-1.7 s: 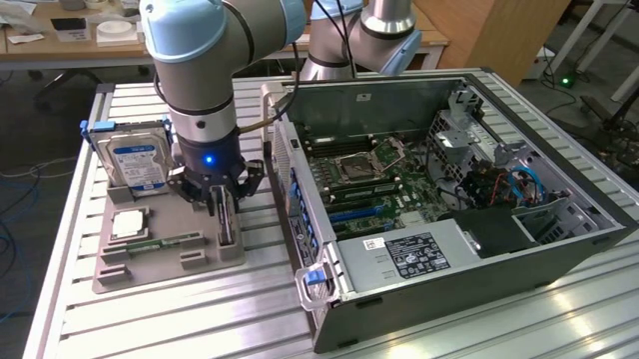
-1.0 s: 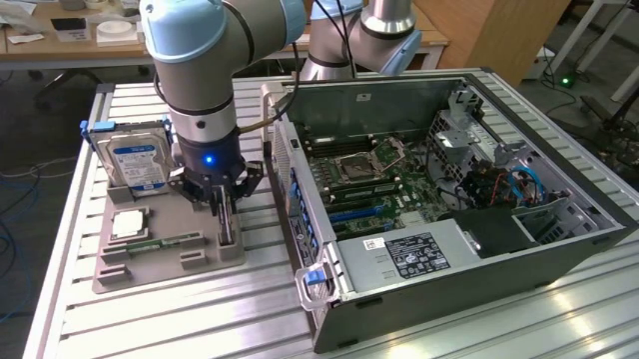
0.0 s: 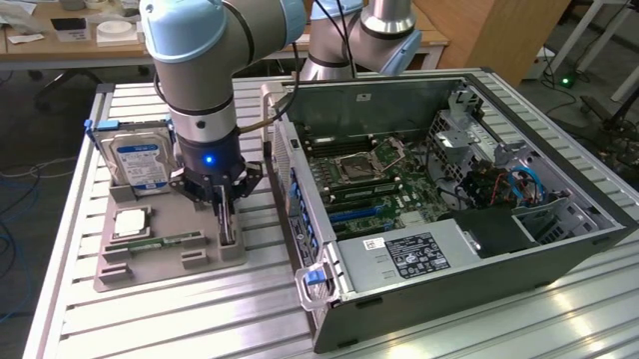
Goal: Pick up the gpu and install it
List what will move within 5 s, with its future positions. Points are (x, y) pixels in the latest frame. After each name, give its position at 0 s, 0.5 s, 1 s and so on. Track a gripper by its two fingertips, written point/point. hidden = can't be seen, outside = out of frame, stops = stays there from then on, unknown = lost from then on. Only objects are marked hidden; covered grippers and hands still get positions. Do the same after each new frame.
graphics card: (224, 204) (224, 204) (223, 204) (223, 203) (222, 201) (221, 195) (219, 189) (218, 182) (216, 176) (215, 167) (213, 158)
gripper: (230, 211)/(218, 212) (230, 211)/(218, 212) (230, 211)/(218, 212) (230, 211)/(218, 212) (230, 208)/(218, 209) (229, 202)/(217, 203) (228, 195)/(215, 196) (227, 188)/(214, 189) (226, 180)/(213, 181) (225, 172)/(211, 173) (224, 163)/(210, 164)

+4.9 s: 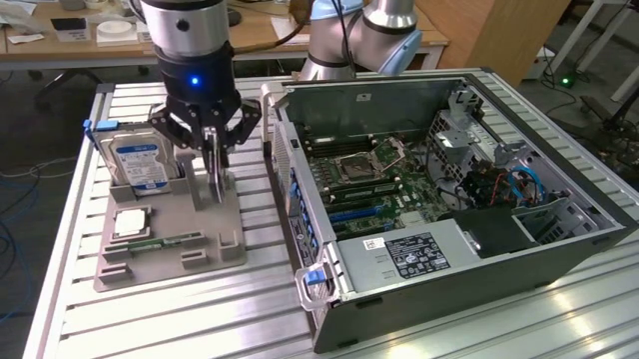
graphics card: (214, 160) (212, 151) (211, 142) (210, 132) (207, 117) (205, 104) (203, 92) (203, 92) (203, 92) (214, 91) (224, 90)
gripper: (224, 165)/(210, 166) (223, 156)/(208, 157) (222, 148)/(207, 149) (220, 137)/(205, 138) (218, 124)/(203, 125) (217, 110)/(200, 110) (215, 96)/(198, 97) (215, 96)/(198, 97) (215, 96)/(198, 97) (223, 96)/(206, 96) (237, 95)/(220, 95)

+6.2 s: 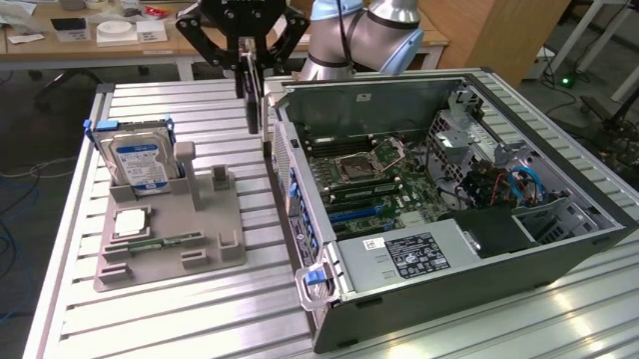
graphics card: (251, 89) (264, 88) (281, 87) (298, 86) (311, 85) (322, 84) (332, 84) (341, 83) (350, 83) (355, 82) (361, 82)
gripper: (258, 93)/(242, 94) (269, 93)/(253, 93) (285, 92)/(270, 92) (301, 91)/(286, 91) (312, 90)/(298, 91) (324, 89)/(310, 90) (333, 89)/(319, 89) (342, 88)/(328, 89) (348, 88)/(335, 89) (353, 88)/(339, 88) (358, 88)/(345, 88)

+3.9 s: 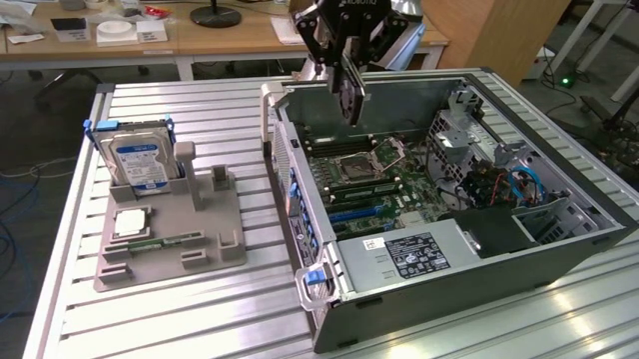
graphics card: (348, 83) (354, 82) (360, 82) (366, 82) (375, 81) (385, 81) (395, 80) (404, 79) (413, 79) (422, 78) (425, 78)
gripper: (347, 88)/(334, 89) (352, 88)/(338, 89) (357, 88)/(344, 88) (364, 87)/(350, 88) (372, 87)/(359, 88) (383, 86)/(370, 87) (393, 86)/(381, 86) (403, 85)/(390, 86) (413, 85)/(400, 85) (423, 84)/(411, 85) (425, 84)/(413, 85)

